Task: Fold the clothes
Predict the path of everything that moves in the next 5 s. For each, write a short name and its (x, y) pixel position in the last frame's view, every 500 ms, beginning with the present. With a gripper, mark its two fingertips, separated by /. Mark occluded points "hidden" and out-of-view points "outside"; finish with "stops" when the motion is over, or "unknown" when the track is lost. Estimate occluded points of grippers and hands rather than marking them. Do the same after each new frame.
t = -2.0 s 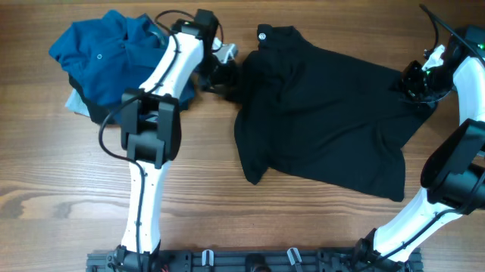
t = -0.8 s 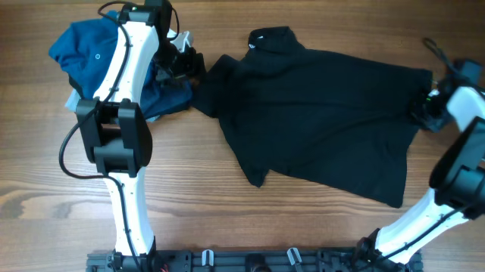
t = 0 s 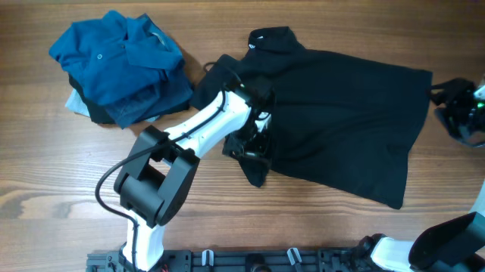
black polo shirt: (318, 113) (316, 116) (316, 124) (320, 126) (320, 126) (320, 126) (320, 126) (320, 120) (320, 113) stops
robot's left gripper: (241, 159)/(269, 164) (245, 165)/(245, 165) (217, 168)/(240, 171) (213, 169)/(242, 173) (237, 169)/(246, 169) (221, 157)/(250, 157) (186, 114)/(227, 114) (187, 110)/(228, 108) (188, 107)/(229, 104) (208, 148)/(243, 148) (235, 153)/(236, 153)
robot's right gripper: (426, 90)/(436, 109) (395, 126)/(408, 143) (379, 169)/(379, 170) (428, 173)/(429, 178) (399, 141)/(402, 151) (366, 97)/(373, 103) (389, 104)/(398, 114) (410, 74)/(413, 79) (407, 55)/(411, 66) (438, 31)/(451, 49) (363, 80)/(382, 93)

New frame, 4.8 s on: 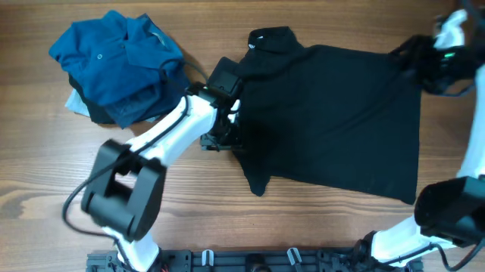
black polo shirt: (319, 113) (319, 113) (324, 112) (322, 111) (323, 110) (323, 109) (323, 109) (323, 109) (320, 112) (308, 117) (307, 118)
robot's left gripper: (221, 148)/(244, 149) (236, 146)/(236, 146) (245, 113)/(265, 115) (242, 148)/(259, 151) (262, 140)/(262, 140) (274, 119)/(302, 128) (261, 135)/(273, 141) (258, 120)/(270, 126) (229, 146)/(229, 146) (185, 142)/(203, 149) (180, 128)/(204, 135)
robot's right gripper: (381, 62)/(399, 77) (362, 83)/(381, 96) (363, 82)/(381, 94) (363, 79)/(381, 92) (363, 79)/(382, 91) (363, 79)/(382, 92) (363, 79)/(381, 92) (363, 80)/(381, 93) (363, 80)/(381, 93) (364, 83)/(386, 98) (393, 155)/(410, 179)

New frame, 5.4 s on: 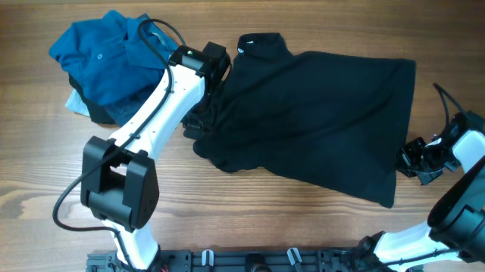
black polo shirt: (308, 119) (325, 121) (333, 122) (333, 122) (333, 122) (333, 123) (331, 123) stops
robot's left gripper: (177, 127)/(201, 133) (183, 122)/(212, 127) (217, 99)/(241, 101) (227, 99)/(227, 99) (218, 97)/(233, 98) (216, 105)/(216, 105) (200, 104)/(209, 102) (217, 120)/(228, 119) (246, 184)/(267, 189) (242, 159)/(243, 159) (235, 131)/(238, 131)
robot's right gripper: (396, 166)/(396, 167) (458, 155)/(459, 158) (438, 111)/(443, 126) (352, 96)/(362, 103) (333, 124)/(338, 127) (333, 123)/(338, 126) (330, 121)/(340, 127) (362, 91)/(381, 104) (402, 102)/(420, 123) (406, 103)/(426, 127) (413, 148)/(429, 178)

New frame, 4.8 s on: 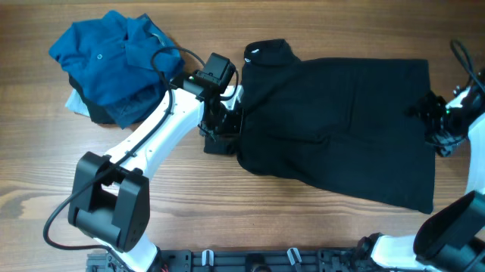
black polo shirt: (328, 123) (329, 124) (329, 121) (327, 117) (324, 113) (323, 112) (316, 124) stops
robot's left gripper: (238, 137)/(241, 137) (228, 130)/(242, 131) (225, 130)/(245, 131) (221, 149)/(241, 151) (240, 169)/(261, 177) (247, 164)/(247, 164) (242, 179)/(252, 184) (243, 174)/(256, 181) (243, 172)/(256, 181) (236, 184)/(252, 192) (258, 196)/(272, 224)
robot's right gripper: (405, 112)/(427, 139) (424, 179)/(433, 211) (430, 193)/(430, 194) (438, 144)/(438, 146) (440, 126)/(440, 128) (438, 125)/(438, 128) (430, 129)/(430, 136) (401, 140)/(406, 155) (406, 144)/(407, 145) (426, 141)/(426, 141) (427, 140)/(427, 140)

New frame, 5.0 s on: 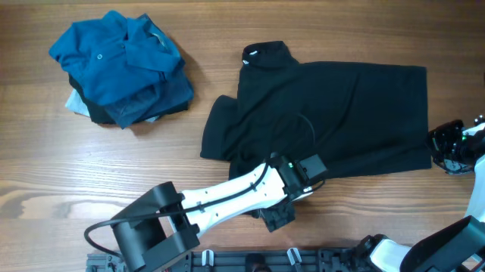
black polo shirt: (316, 125) (314, 125) (315, 118) (317, 114) (317, 114) (317, 114) (317, 114) (318, 113) (318, 111) (319, 111) (315, 113)
robot's left gripper: (258, 194)/(272, 222) (251, 205)/(251, 206) (258, 140)/(262, 145) (235, 130)/(255, 142) (244, 152)/(244, 152) (224, 147)/(249, 152) (234, 153)/(245, 155) (252, 125)/(252, 125) (258, 86)/(259, 86) (224, 124)/(251, 134) (238, 151)/(239, 151)
robot's right gripper: (427, 140)/(427, 140) (427, 140)/(427, 140) (431, 125)/(431, 125) (436, 111)/(436, 111) (434, 113)/(435, 113) (434, 114)/(434, 114) (433, 114)/(434, 115) (433, 114)/(434, 115) (434, 114)/(434, 115) (437, 116)/(438, 118) (439, 119)/(440, 121)

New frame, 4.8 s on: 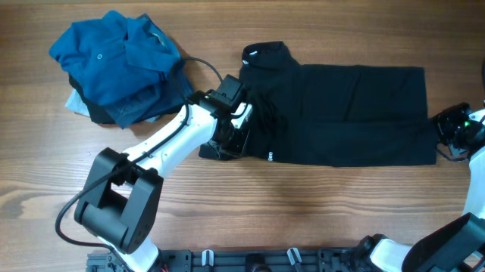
black polo shirt: (319, 111) (308, 117) (304, 119) (305, 119) (307, 119) (309, 119) stops
robot's left gripper: (231, 148)/(244, 152) (210, 157)/(210, 157) (205, 148)/(205, 148) (205, 148)/(205, 148) (204, 147)/(206, 147) (205, 146)/(205, 146) (189, 148)/(211, 150) (192, 115)/(221, 118) (220, 64)/(247, 67) (232, 57)/(247, 59) (246, 60)/(246, 60)
robot's right gripper: (437, 118)/(438, 120) (447, 125)/(449, 128) (405, 157)/(415, 173) (434, 162)/(434, 162) (414, 161)/(426, 179) (424, 172)/(424, 172) (431, 171)/(433, 174) (456, 113)/(465, 129) (426, 90)/(436, 105) (423, 95)/(432, 109) (427, 92)/(436, 105)

